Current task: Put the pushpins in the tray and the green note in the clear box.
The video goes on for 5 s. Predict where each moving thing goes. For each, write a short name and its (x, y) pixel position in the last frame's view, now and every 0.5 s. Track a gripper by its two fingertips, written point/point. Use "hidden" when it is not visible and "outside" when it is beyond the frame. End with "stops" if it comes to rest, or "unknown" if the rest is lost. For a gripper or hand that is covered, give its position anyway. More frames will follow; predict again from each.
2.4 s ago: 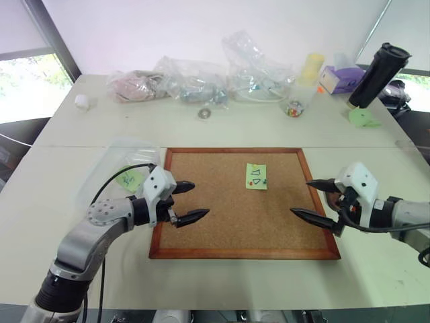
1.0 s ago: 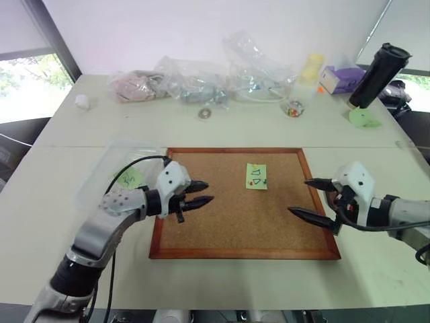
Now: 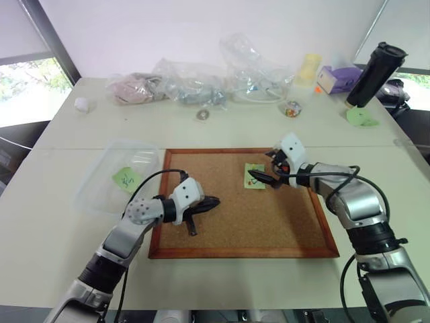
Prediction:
right gripper: (247, 171)/(265, 153) (249, 165)/(261, 154) (254, 158)/(258, 154) (298, 154)/(299, 152) (333, 165)/(337, 162) (321, 172)/(332, 166) (309, 180)/(327, 169) (258, 185)/(273, 174) (257, 184)/(262, 179) (261, 180)/(267, 177) (266, 178)/(277, 171)

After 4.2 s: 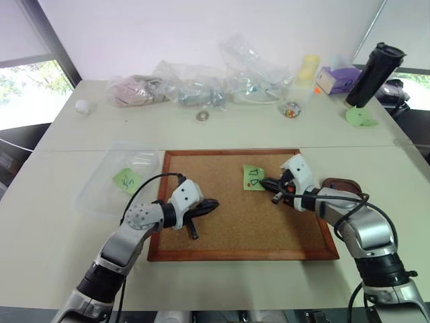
right gripper: (259, 182)/(261, 180) (263, 179)/(271, 175) (267, 177)/(281, 169) (269, 175)/(284, 166) (289, 170)/(300, 164) (310, 165)/(315, 162) (335, 170)/(339, 168) (333, 180)/(350, 174) (316, 188)/(341, 179) (239, 195)/(255, 175) (240, 192)/(249, 180)

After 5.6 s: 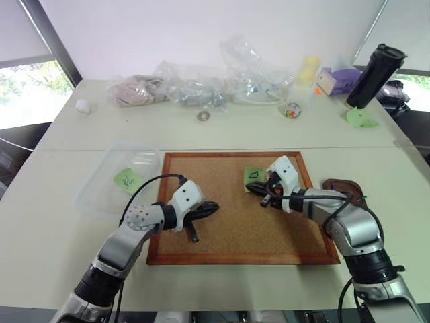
green note with triangles: (254, 180) (254, 176) (253, 177) (250, 181) (244, 180) (238, 181) (231, 181) (230, 184) (229, 184) (212, 166) (143, 141)
left gripper: (219, 207)/(218, 204) (221, 206)/(218, 202) (231, 198)/(223, 190) (246, 183)/(231, 170) (248, 176)/(239, 169) (239, 174)/(237, 173) (232, 175)/(230, 173) (231, 177)/(229, 176) (230, 177)/(228, 175) (213, 159)/(211, 157) (141, 134)/(139, 132)
right gripper: (245, 186)/(247, 184) (245, 184)/(247, 182) (245, 189)/(247, 186) (243, 193)/(245, 190) (240, 192)/(241, 188) (268, 182)/(269, 178) (314, 171)/(320, 167) (322, 178)/(339, 169) (321, 183)/(345, 169) (278, 185)/(292, 161) (235, 202)/(240, 170)

